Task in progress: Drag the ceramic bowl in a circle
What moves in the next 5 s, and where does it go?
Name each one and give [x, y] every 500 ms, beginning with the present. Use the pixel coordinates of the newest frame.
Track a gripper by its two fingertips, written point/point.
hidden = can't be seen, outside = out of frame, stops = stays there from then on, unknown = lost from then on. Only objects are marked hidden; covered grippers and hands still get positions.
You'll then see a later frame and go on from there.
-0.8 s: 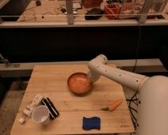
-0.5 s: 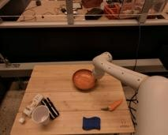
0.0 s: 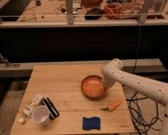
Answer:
brown ceramic bowl: [94, 87] [96, 100] [83, 101] [78, 89] [93, 91] [103, 94] [97, 100] [85, 98] [87, 86] [93, 84] [98, 87]
robot gripper: [103, 85]/[106, 86] [107, 98]/[109, 99] [94, 99]/[96, 100] [88, 87]/[91, 87] [103, 90]/[105, 91] [114, 93]/[116, 94] [108, 98]/[110, 99] [96, 96]/[98, 97] [97, 84]/[99, 85] [103, 83]/[105, 84] [108, 86]/[110, 87]

